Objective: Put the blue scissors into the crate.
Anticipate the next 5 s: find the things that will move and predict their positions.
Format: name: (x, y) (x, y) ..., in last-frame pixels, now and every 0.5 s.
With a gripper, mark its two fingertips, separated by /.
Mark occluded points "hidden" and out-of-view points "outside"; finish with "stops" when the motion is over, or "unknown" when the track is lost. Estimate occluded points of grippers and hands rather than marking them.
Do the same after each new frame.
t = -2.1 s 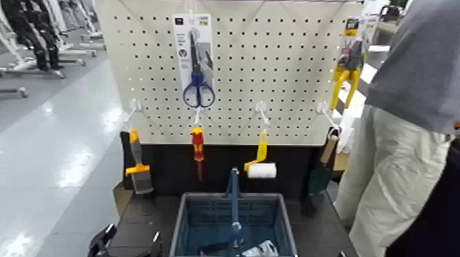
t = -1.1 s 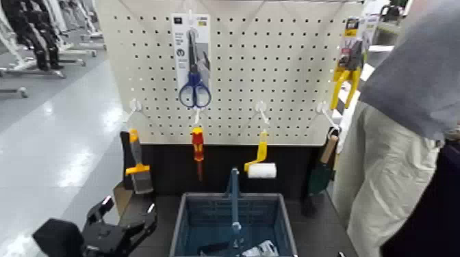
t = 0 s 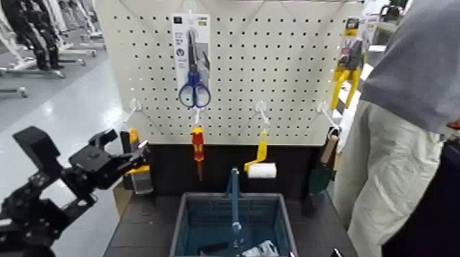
blue scissors on white card: (192, 62) (192, 62) (192, 62) (192, 62) (193, 62) (193, 62) (193, 62) (194, 62) (193, 60) (193, 56) (198, 45)
robot's left gripper: (116, 133)/(148, 146) (132, 111)/(158, 126) (148, 95)/(168, 112) (163, 77)/(180, 96) (174, 62)/(188, 82) (182, 57)/(195, 77) (189, 58)/(200, 75) (200, 62)/(203, 67) (201, 63)/(202, 64) (201, 58)/(201, 59) (206, 45)/(206, 46)
robot's right gripper: outside/(334, 255) outside/(332, 253) outside/(330, 252) (285, 256)/(328, 250) (282, 255)/(323, 248) (279, 254)/(320, 246) stops

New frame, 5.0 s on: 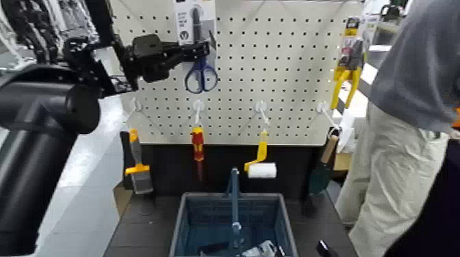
blue scissors on white card: (198, 45) (204, 62) (210, 79) (212, 115) (209, 164) (206, 185) (203, 206) (210, 220) (214, 229) stops
robot's left gripper: (206, 45)/(206, 46) (210, 46)/(211, 47) (222, 67)/(223, 68) (222, 119)/(222, 120) (213, 171)/(213, 172) (207, 194)/(208, 194) (209, 203)/(210, 204) (211, 208)/(212, 209) (205, 202)/(214, 211) (195, 192)/(211, 209) (164, 180)/(192, 197)

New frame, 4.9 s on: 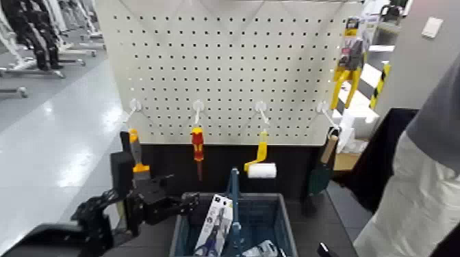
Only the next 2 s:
robot's left gripper: (174, 180)/(198, 198) (137, 208)/(175, 223) (113, 244)/(157, 255) (108, 251)/(155, 256) (115, 253)/(163, 254)
robot's right gripper: (281, 256)/(321, 249) outside/(325, 253) outside/(333, 256) stops

